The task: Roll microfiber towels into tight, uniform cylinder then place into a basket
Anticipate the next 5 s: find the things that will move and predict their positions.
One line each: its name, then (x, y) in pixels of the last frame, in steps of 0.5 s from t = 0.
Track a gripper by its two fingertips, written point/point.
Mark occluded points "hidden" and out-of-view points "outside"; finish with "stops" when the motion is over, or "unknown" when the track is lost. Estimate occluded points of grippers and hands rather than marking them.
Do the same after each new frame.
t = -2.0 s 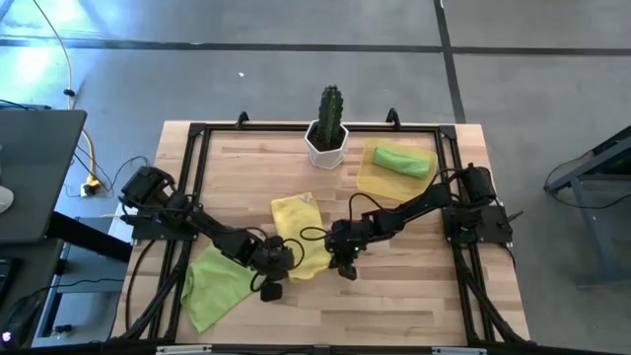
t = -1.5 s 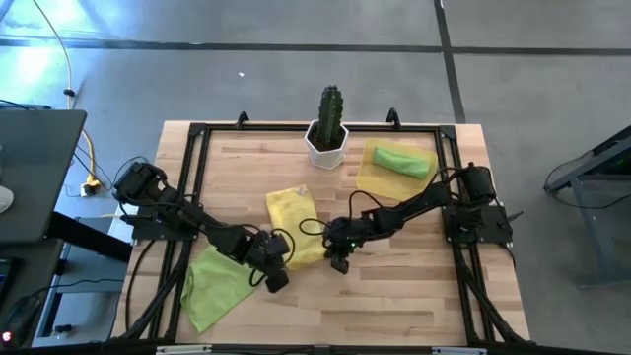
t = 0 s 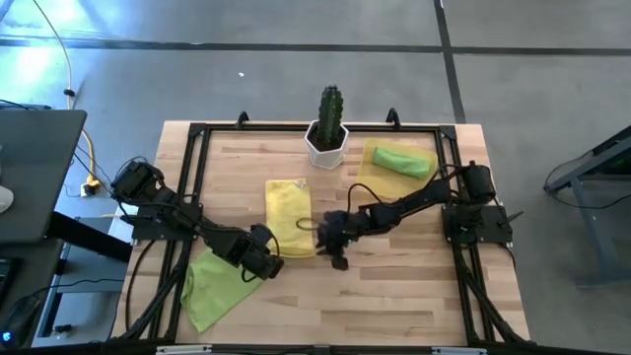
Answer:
robot's right gripper: (316, 255)/(315, 250) (313, 258)/(311, 250) (315, 262)/(311, 251) (309, 260)/(305, 249) (307, 261)/(304, 250) (307, 256)/(307, 255) (307, 245)/(307, 245) (310, 242)/(310, 241) (310, 253)/(308, 244) stops

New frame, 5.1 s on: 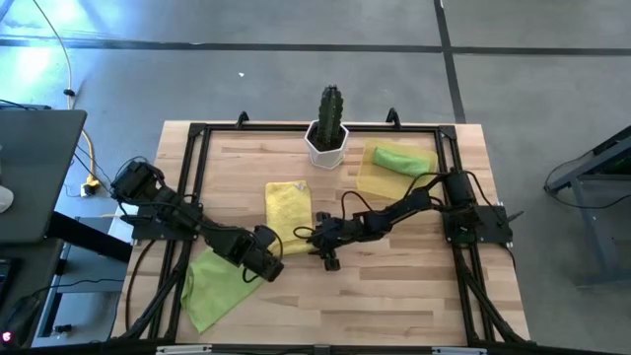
robot's left gripper: (267, 255)/(269, 257) (266, 248)/(270, 256) (280, 251)/(281, 260) (270, 247)/(271, 255) (271, 247)/(272, 256) (273, 247)/(274, 255) (273, 248)/(274, 256) (274, 248)/(275, 256) (281, 249)/(282, 257) (281, 251)/(282, 260) (278, 266)/(278, 269)
robot's right gripper: (309, 254)/(308, 243) (310, 254)/(309, 244) (308, 252)/(308, 242) (308, 252)/(307, 242) (312, 249)/(311, 239) (313, 256)/(311, 245) (313, 252)/(312, 242) (312, 246)/(312, 239) (315, 243)/(315, 243) (316, 245)/(316, 245) (319, 260)/(319, 260)

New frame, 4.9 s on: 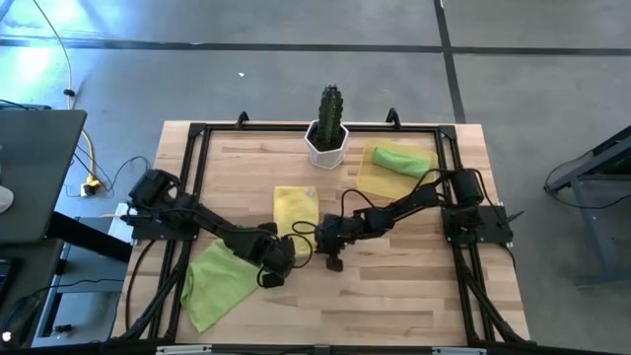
yellow microfiber towel: (297, 223) (304, 242) (304, 231) (302, 230) (302, 230) (302, 230) (302, 230) (302, 230) (304, 237) (306, 240) (309, 240)
robot's left gripper: (277, 259)/(277, 265) (283, 275)/(284, 276) (285, 259)/(285, 259) (284, 258)/(284, 258) (284, 258)/(284, 259) (284, 258)/(284, 259) (286, 259)/(286, 259) (291, 258)/(292, 261) (287, 260)/(286, 268) (292, 270)/(291, 278) (289, 264)/(289, 270)
robot's right gripper: (318, 254)/(318, 254) (325, 275)/(325, 275) (322, 259)/(322, 259) (326, 263)/(325, 257) (318, 270)/(315, 262) (318, 259)/(315, 251) (321, 258)/(319, 248) (323, 256)/(323, 254) (327, 266)/(327, 266) stops

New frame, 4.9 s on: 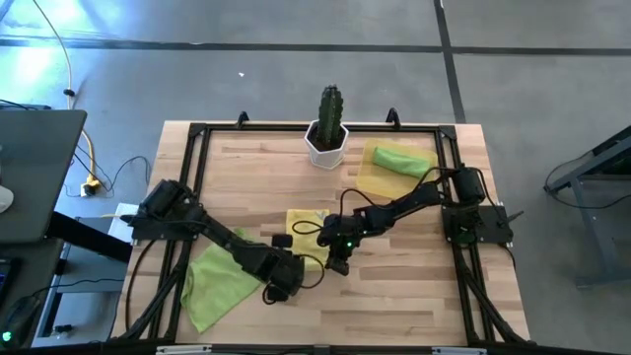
robot's left gripper: (291, 262)/(290, 269) (289, 273)/(289, 274) (291, 270)/(291, 271) (294, 262)/(294, 263) (292, 262)/(292, 263) (292, 262)/(292, 262) (293, 266)/(293, 266) (293, 262)/(294, 265) (281, 239)/(282, 245) (294, 260)/(294, 267) (299, 267)/(299, 276)
robot's right gripper: (329, 269)/(329, 269) (332, 263)/(331, 257) (331, 270)/(328, 263) (329, 269)/(326, 262) (327, 258)/(325, 251) (327, 259)/(323, 246) (327, 255)/(325, 247) (328, 253)/(328, 253) (331, 266)/(331, 266) stops

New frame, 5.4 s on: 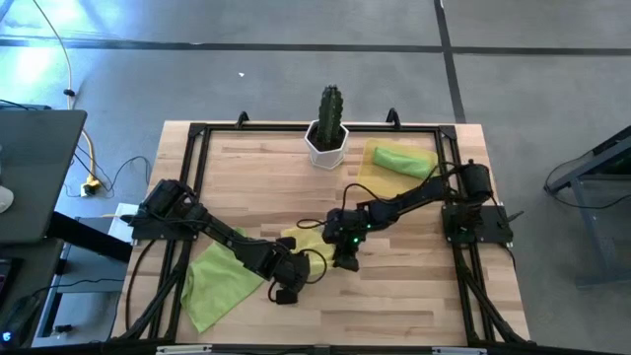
robot's left gripper: (295, 272)/(295, 280) (295, 279)/(295, 281) (301, 285)/(302, 286) (301, 286)/(301, 287) (301, 286)/(301, 287) (303, 286)/(303, 288) (289, 277)/(288, 284) (298, 274)/(297, 282) stops
robot's right gripper: (333, 267)/(332, 262) (333, 271)/(331, 266) (335, 279)/(333, 273) (331, 275)/(326, 264) (327, 273)/(323, 264) (326, 269)/(325, 266) (330, 277)/(330, 277) (328, 269)/(328, 268) (328, 267)/(328, 266) stops

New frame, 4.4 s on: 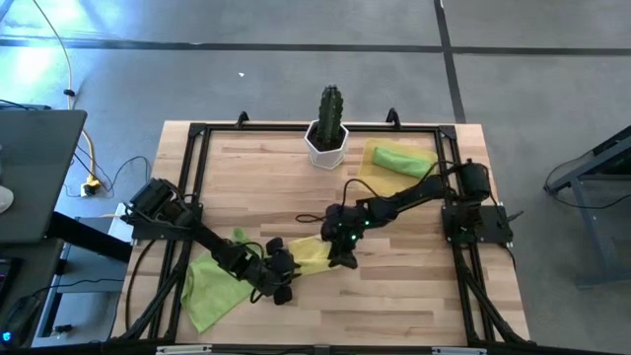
robot's right gripper: (328, 267)/(327, 261) (331, 272)/(327, 263) (332, 269)/(330, 260) (331, 266)/(328, 256) (331, 263)/(331, 262) (334, 268)/(334, 268) (334, 264)/(334, 264) (333, 263)/(333, 260) (332, 252)/(331, 245) (336, 269)/(334, 260) (335, 265)/(331, 252)

